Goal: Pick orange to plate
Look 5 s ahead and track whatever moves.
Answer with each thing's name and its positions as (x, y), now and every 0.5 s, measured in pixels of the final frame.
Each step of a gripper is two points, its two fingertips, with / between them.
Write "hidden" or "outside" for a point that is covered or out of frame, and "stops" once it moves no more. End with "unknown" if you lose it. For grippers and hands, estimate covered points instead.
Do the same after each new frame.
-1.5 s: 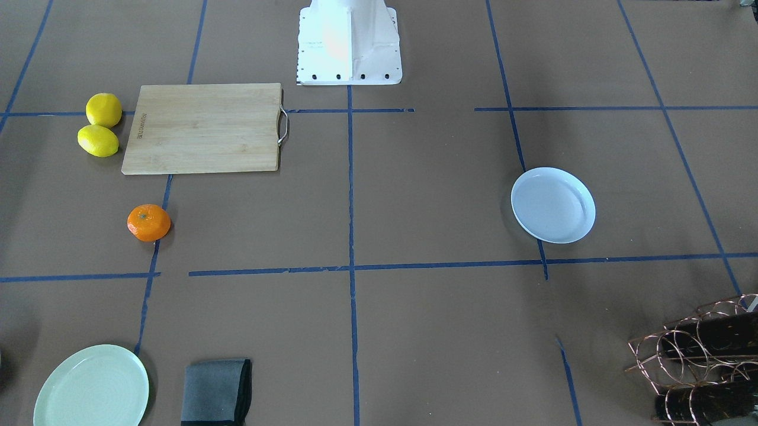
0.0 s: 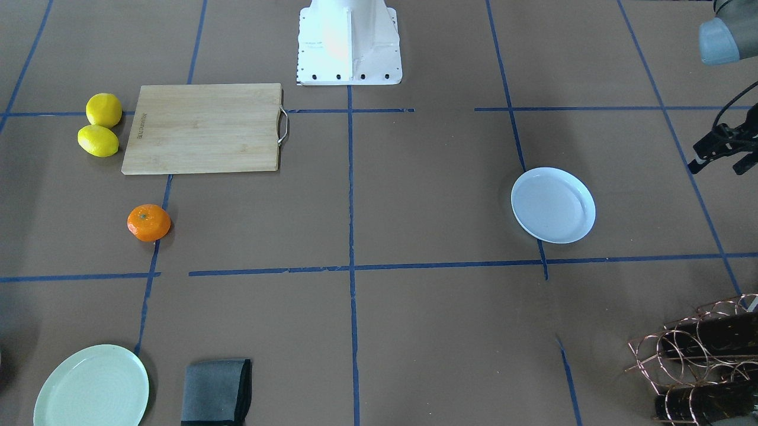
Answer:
pale blue plate: (553, 205) (553, 205) (553, 205) (553, 205) (553, 205) (553, 205) (553, 205) (551, 204) (539, 206) (517, 214) (473, 214)
robot's left gripper: (732, 172)/(690, 171) (659, 180)/(622, 179) (625, 186)/(589, 183) (612, 200)/(575, 198) (611, 204)/(574, 204) (611, 205)/(574, 205) (605, 206)/(573, 205) (587, 207)/(585, 207) (603, 201)/(602, 201) (591, 212)/(590, 212) (464, 198)/(462, 198)

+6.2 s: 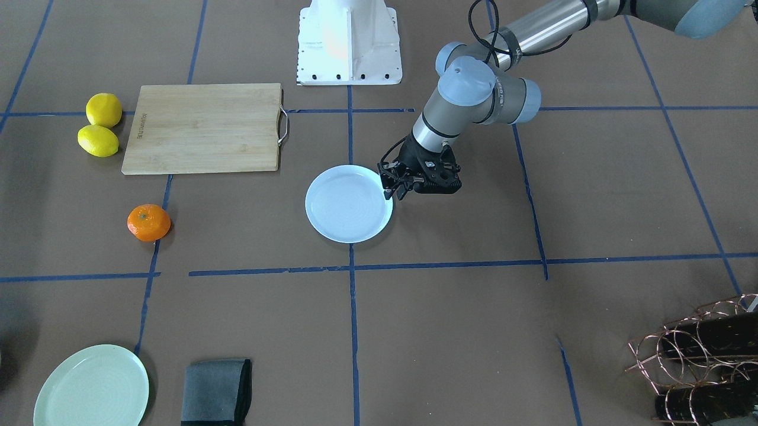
orange: (149, 222) (149, 222) (149, 222) (149, 222) (149, 222) (149, 222) (149, 222) (149, 222) (158, 222) (204, 216) (277, 207)
robot's left gripper: (393, 197)/(389, 197) (424, 205)/(390, 204) (454, 206)/(417, 203) (485, 196)/(443, 193) (517, 195)/(471, 192) (520, 195)/(474, 192) (521, 195)/(475, 192) (521, 195)/(475, 192) (521, 195)/(475, 193) (533, 199)/(487, 196) (587, 203)/(536, 197)
robot's right gripper: outside outside (35, 198)/outside (105, 204)/(55, 208) (149, 207)/(103, 212) (162, 213)/(117, 218) (170, 221)/(126, 225) (170, 224)/(126, 227) (176, 227)/(142, 231) (208, 221)/(171, 225) (293, 208)/(258, 212)

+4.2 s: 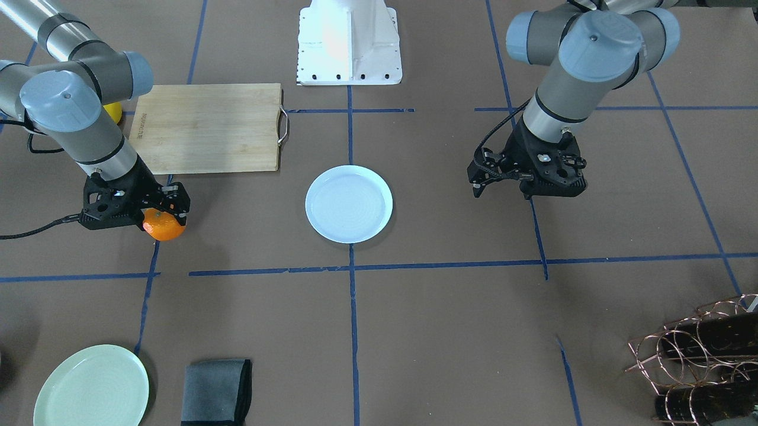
orange: (163, 221) (236, 212) (294, 205) (318, 204) (342, 203) stops
robot's left gripper: (523, 196)/(477, 193) (551, 202)/(503, 198) (613, 201)/(561, 194) (630, 198)/(578, 191) (634, 198)/(582, 192) (637, 198)/(585, 192) (693, 195)/(637, 187) outside/(726, 170) outside outside outside
robot's right gripper: (183, 224)/(148, 229) (243, 214)/(207, 218) (323, 207)/(289, 210) (350, 203)/(318, 207) (364, 202)/(329, 206) (375, 200)/(332, 207) (301, 191)/(252, 200) (164, 181)/(106, 195) (12, 189)/outside outside outside

